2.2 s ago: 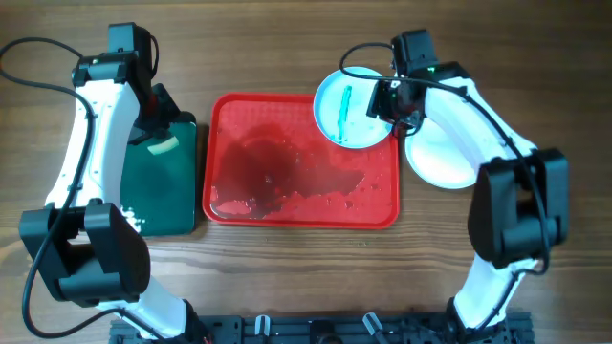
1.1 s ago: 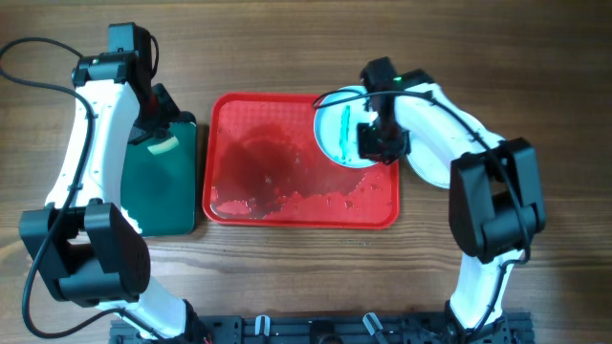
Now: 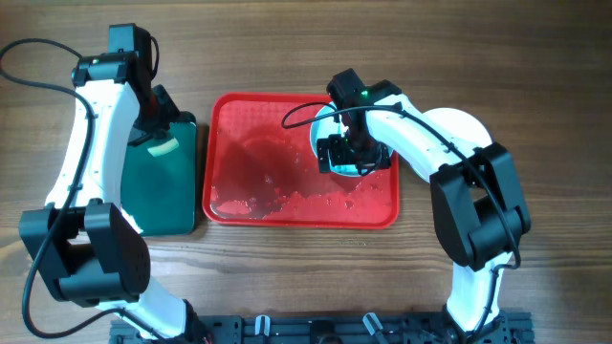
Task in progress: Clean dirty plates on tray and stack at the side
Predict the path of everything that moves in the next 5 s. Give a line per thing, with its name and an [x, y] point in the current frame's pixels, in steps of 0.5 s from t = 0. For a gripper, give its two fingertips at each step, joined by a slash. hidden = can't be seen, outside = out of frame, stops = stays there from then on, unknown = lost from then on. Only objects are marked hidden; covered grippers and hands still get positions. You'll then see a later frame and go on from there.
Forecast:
light blue plate with green smear: [352, 137] [352, 137] [352, 137] [352, 137] [352, 137] [352, 137] [351, 137] [341, 142] [317, 154] [297, 156] [280, 155]
green and yellow sponge: [163, 145] [163, 145] [163, 145] [163, 145] [163, 144] [163, 144] [163, 144] [163, 145] [163, 145] [189, 145] [222, 144]
robot's left gripper: [157, 132]/[157, 132] [157, 132]/[157, 132] [157, 132]/[157, 132] [157, 132]/[157, 132] [157, 133]/[157, 133] [157, 131]/[157, 131] [157, 131]/[157, 131] [157, 131]/[157, 131] [157, 132]/[157, 131] [157, 130]/[157, 130] [193, 138]/[193, 138]
robot's right gripper: [324, 171]/[366, 169] [324, 171]/[366, 169] [324, 171]/[366, 169] [324, 171]/[366, 169] [317, 166]/[358, 164] [335, 141]/[380, 145] [355, 144]/[393, 156] [371, 158]/[388, 164] [353, 167]/[358, 167] [343, 140]/[347, 140] [315, 155]/[315, 155]

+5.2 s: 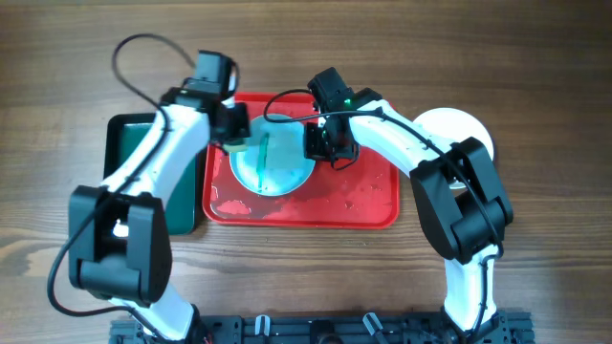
light blue plate with green smear: [273, 155] [272, 159] [272, 158] [271, 155] [269, 158] [267, 162] [288, 153] [315, 140] [305, 141] [295, 142] [289, 163]
green and yellow sponge: [235, 144] [259, 161] [265, 170] [257, 154] [258, 155] [250, 158] [219, 145] [178, 136] stops
robot's left gripper: [235, 129]/[235, 129] [257, 151]/[257, 151] [271, 150]/[271, 150] [256, 163]/[256, 163] [270, 139]/[270, 139] [249, 155]/[249, 155] [195, 117]/[195, 116] [173, 124]/[173, 124] stops
robot's right gripper: [312, 157]/[312, 157] [311, 158]/[311, 158] [313, 154]/[314, 154] [311, 158]/[311, 158] [310, 157]/[311, 157] [308, 159]/[308, 159] [309, 161]/[309, 161] [366, 128]/[367, 128] [346, 112]/[346, 112] [334, 134]/[335, 134] [317, 144]/[344, 144]

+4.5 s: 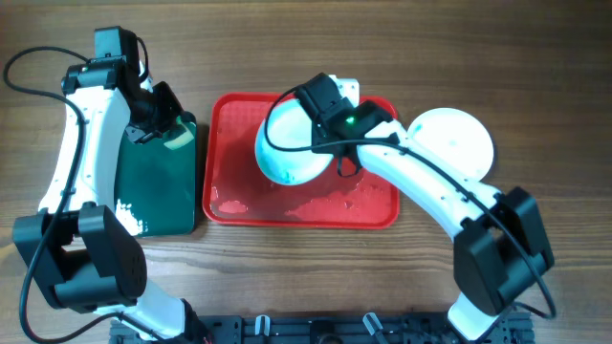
light blue plate with green smear: [295, 142] [289, 163] [287, 158] [286, 152] [285, 147] [285, 145] [285, 144] [288, 147] [293, 149] stops
green and yellow sponge: [178, 136] [178, 136] [210, 146] [243, 157] [276, 167] [286, 164] [271, 158] [274, 166] stops
robot's left gripper: [173, 125]/[173, 125] [173, 125]/[173, 125] [173, 125]/[173, 125] [232, 132]/[232, 132] [259, 165]/[259, 165] [290, 148]/[290, 148] [257, 157]/[257, 157] [278, 155]/[278, 155] stops
robot's right gripper: [334, 134]/[335, 134] [317, 144]/[344, 144] [316, 151]/[331, 149] [325, 153]/[325, 153] [325, 152]/[325, 152] [325, 150]/[325, 151] [324, 151]/[324, 151] [304, 140]/[343, 150] [294, 116]/[332, 127] stops

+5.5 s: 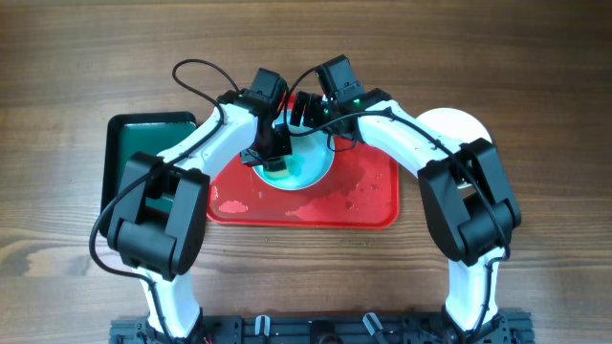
light blue plate with green smear: [293, 150] [292, 148] [291, 146] [291, 146] [291, 146] [291, 146] [290, 143] [285, 141] [278, 141] [276, 141] [297, 124]
green and yellow sponge: [276, 169] [275, 168] [274, 166] [274, 166] [274, 166] [274, 166] [275, 162] [267, 159] [252, 159] [252, 159] [234, 148]
robot's left gripper: [277, 158]/[277, 158] [275, 157]/[275, 157] [275, 154]/[275, 154] [274, 153]/[275, 153] [274, 153]/[275, 153] [274, 153]/[275, 153] [274, 154]/[274, 154] [273, 145]/[273, 145] [251, 149]/[252, 149] stops
robot's right gripper: [294, 114]/[331, 125] [294, 114]/[332, 125] [294, 114]/[332, 125] [294, 114]/[332, 125] [294, 114]/[332, 125] [294, 114]/[332, 125] [294, 114]/[332, 125] [294, 114]/[332, 125] [294, 112]/[331, 125] [315, 149]/[315, 149] [326, 149]/[326, 149]

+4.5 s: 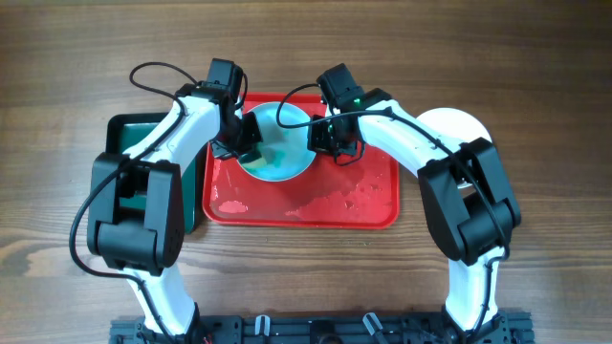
light blue plate with green smear: [276, 141] [297, 124] [318, 106] [338, 88] [346, 140] [452, 134] [438, 135] [439, 131] stops
green and yellow sponge: [252, 159] [234, 148] [216, 138] [198, 127] [198, 128] [198, 130] [191, 138] [179, 160] [167, 182] [163, 178] [163, 178]
white plate: [448, 148] [448, 148] [448, 148] [448, 148] [448, 148] [448, 148] [438, 137] hidden hidden hidden hidden
robot's left gripper: [252, 150]/[252, 150] [252, 147]/[252, 147] [197, 112]/[197, 112] [194, 112]/[194, 112] [194, 114]/[194, 114] [194, 116]/[194, 116] [186, 124]/[186, 124] [161, 145]/[161, 145] [138, 177]/[180, 157] [137, 130]/[184, 112] [137, 129]/[184, 112]
robot's right gripper: [315, 149]/[315, 149] [326, 149]/[326, 149] [369, 111]/[369, 111] [366, 96]/[366, 96] [387, 124]/[387, 124] [502, 143]/[502, 144] [468, 147]/[478, 153] [430, 131]/[448, 138] [369, 137]/[392, 140] [420, 94]/[480, 98] [430, 129]/[493, 111]

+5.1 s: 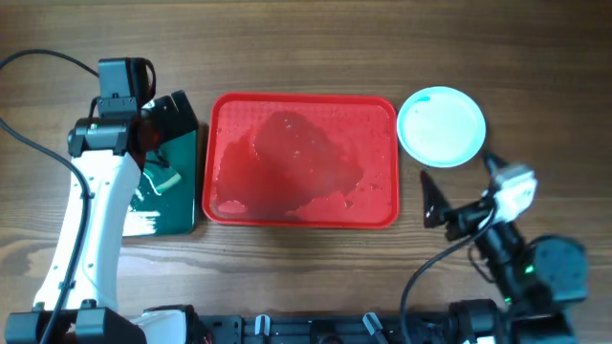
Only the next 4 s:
robot's left gripper: [138, 130]/[185, 112] [138, 130]/[185, 112] [137, 130]/[185, 112] [142, 176]/[191, 166] [159, 185]/[205, 180] stops
robot's right gripper: [421, 162]/[480, 143] [401, 189]/[450, 170] stops

